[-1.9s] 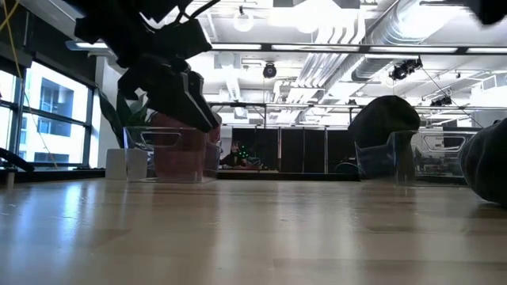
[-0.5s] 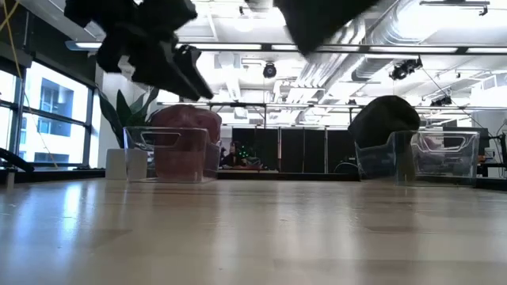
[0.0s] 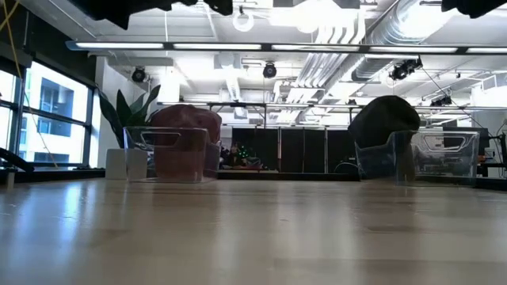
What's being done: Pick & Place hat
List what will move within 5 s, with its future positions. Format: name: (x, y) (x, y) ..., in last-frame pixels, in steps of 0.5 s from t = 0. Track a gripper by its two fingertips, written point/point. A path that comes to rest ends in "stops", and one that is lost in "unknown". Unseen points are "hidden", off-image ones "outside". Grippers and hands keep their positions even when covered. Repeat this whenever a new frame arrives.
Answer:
black baseball cap: hidden hidden (281, 32) (283, 40) (285, 47) (284, 50) (282, 47) (274, 32) (288, 29) (292, 34) (289, 28)
robot's left gripper: outside outside (248, 16)/(248, 15) (248, 46)/(248, 46) (248, 48)/(248, 48) (250, 49)/(250, 49) (249, 46)/(248, 46) (241, 27)/(241, 27) (245, 53)/(245, 53) (245, 55)/(245, 55) (245, 47)/(245, 47)
robot's right gripper: outside outside (349, 6)/(338, 28) outside outside (300, 11)/(308, 11) (310, 23)/(310, 28) outside outside outside outside

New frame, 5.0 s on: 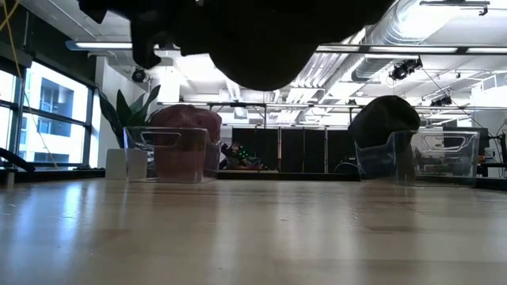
black baseball cap: (289, 28) (284, 25) (281, 29) (281, 36) (284, 34) (284, 32) (281, 30) (291, 32) (300, 31) (300, 24) (304, 25)
robot's left gripper: (245, 47)/(245, 47) (250, 45)/(250, 45) (249, 43)/(249, 43) (248, 53)/(248, 53) (252, 53)/(252, 53) (249, 41)/(249, 41) (248, 45)/(248, 45) (246, 39)/(246, 39) (248, 37)/(248, 37) (254, 31)/(254, 31) (253, 25)/(253, 25)
robot's right gripper: outside outside outside outside (327, 22)/(321, 19) outside outside (339, 10)/(339, 10) (339, 66)/(339, 66) outside/(292, 0) (328, 33)/(328, 33)

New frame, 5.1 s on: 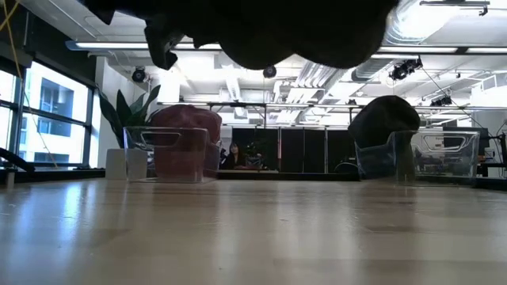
black baseball cap: (305, 25) (305, 26) (305, 24) (297, 28) (363, 41) (391, 87) (398, 124) (398, 134) stops
robot's left gripper: (253, 25)/(253, 25) (253, 25)/(253, 25) (254, 22)/(254, 22) (254, 26)/(251, 29) (251, 44)/(243, 51) (247, 53)/(238, 60) (247, 54)/(236, 62) (245, 57)/(235, 64) (242, 64)/(234, 69) (151, 75)/(142, 64) outside
robot's right gripper: (343, 51)/(343, 51) outside (369, 32)/(352, 28) outside outside (404, 50)/(404, 50) (398, 107)/(398, 107) (390, 104)/(385, 97) (391, 91)/(390, 82) (314, 21)/(312, 28) (297, 8)/(293, 15)

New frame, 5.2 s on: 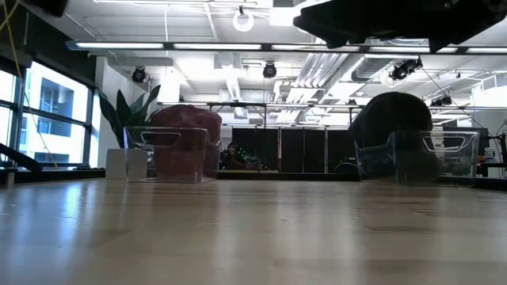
maroon baseball cap: hidden hidden hidden hidden (189, 62) (182, 79) (176, 96) (182, 96) (191, 93) (209, 72) (230, 46)
robot's left gripper: outside outside outside outside (181, 21)/(181, 20) (149, 20)/(149, 19) (139, 46)/(138, 45) (146, 55)/(145, 55) (157, 53)/(151, 50) (151, 105)/(126, 93) (171, 84)/(152, 71)
robot's right gripper: (301, 14)/(293, 21) (296, 16)/(291, 23) (297, 26)/(291, 33) (298, 34)/(292, 41) outside/(309, 3) (291, 17)/(284, 35) (251, 26)/(244, 42) (234, 48)/(229, 57) (243, 55)/(235, 65) (240, 41)/(239, 41) outside

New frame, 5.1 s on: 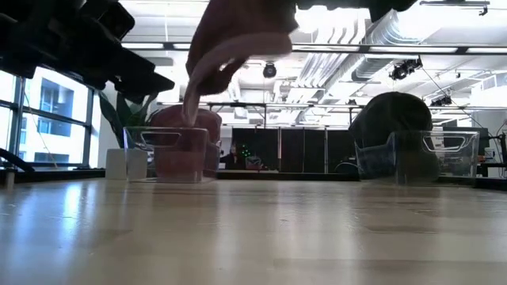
maroon baseball cap: (234, 41) (217, 20) (212, 12) (220, 8) (236, 14) (252, 32) (240, 70) (239, 84) (239, 79) (240, 74) (241, 63)
robot's left gripper: (172, 84)/(153, 69) (176, 48)/(144, 24) (197, 58)/(171, 36) (228, 29)/(200, 4) (224, 6)/outside (221, 19)/(219, 17) (217, 79)/(217, 79) (218, 93)/(218, 93) (216, 102)/(216, 102) (213, 99)/(213, 99) (208, 81)/(208, 81)
robot's right gripper: outside outside outside outside outside outside outside/(290, 1) outside (266, 54)/(258, 63) outside/(261, 17) (306, 43)/(281, 46)

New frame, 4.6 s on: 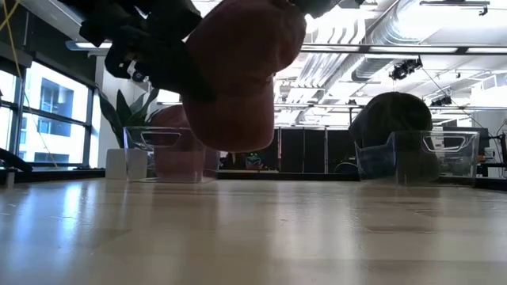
maroon baseball cap: (241, 73) (241, 61) (238, 68) (231, 103) (240, 124) (249, 123) (245, 114) (235, 110) (235, 105) (225, 127) (234, 166)
robot's left gripper: (214, 98)/(214, 98) (205, 72)/(204, 72) (204, 103)/(194, 101) (159, 99)/(136, 91) (224, 86)/(209, 79) (245, 53)/(225, 42) (231, 46)/(206, 32) (208, 45)/(207, 45) (197, 47)/(194, 45) (198, 17)/(195, 15) (195, 5)/(192, 3)
robot's right gripper: outside/(262, 20) (307, 41)/(283, 42) (281, 15)/(279, 17) (254, 24)/(253, 25) (260, 63)/(260, 63) (265, 55)/(265, 56) (268, 37)/(268, 37) (261, 43)/(260, 44) outside/(282, 5) (304, 22)/(278, 46) (286, 19)/(276, 27)

